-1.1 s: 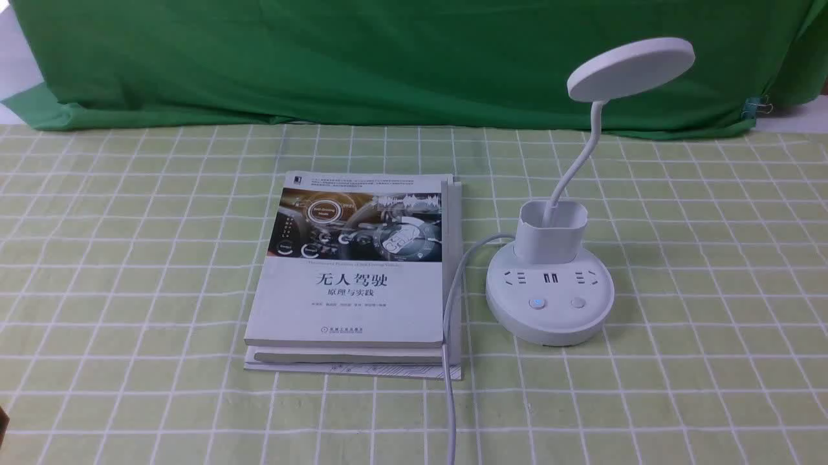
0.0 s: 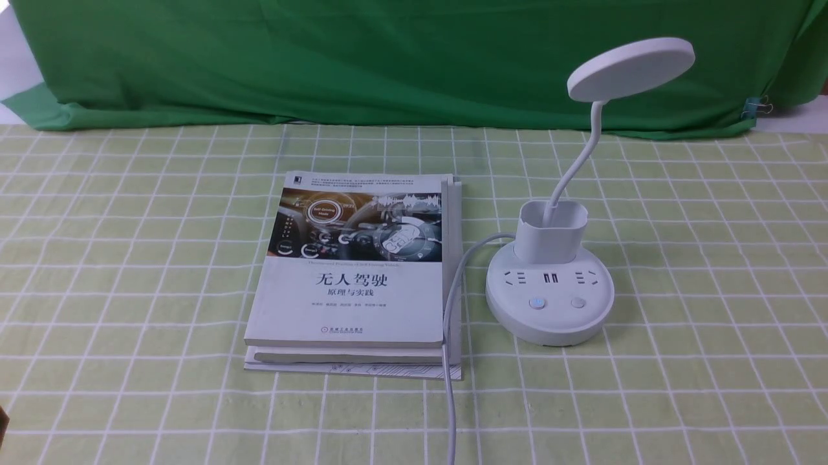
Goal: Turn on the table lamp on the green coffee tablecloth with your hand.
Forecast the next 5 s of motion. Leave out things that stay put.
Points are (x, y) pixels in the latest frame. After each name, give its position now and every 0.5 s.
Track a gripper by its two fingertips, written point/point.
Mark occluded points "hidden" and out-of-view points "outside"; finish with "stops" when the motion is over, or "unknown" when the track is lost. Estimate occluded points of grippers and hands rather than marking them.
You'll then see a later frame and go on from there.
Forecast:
robot's right gripper: outside outside outside outside outside (672, 345)/(675, 344) (581, 288)/(583, 287) (585, 282)/(588, 281) (579, 290)/(581, 289) (593, 272)/(596, 271) (683, 344)/(686, 343)

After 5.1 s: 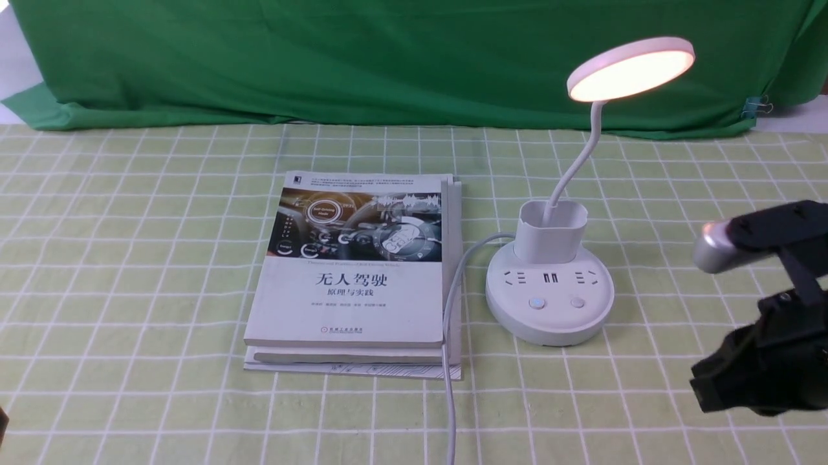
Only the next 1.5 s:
robot's right gripper: (709, 367)/(712, 366) (750, 279)/(758, 276) outside outside

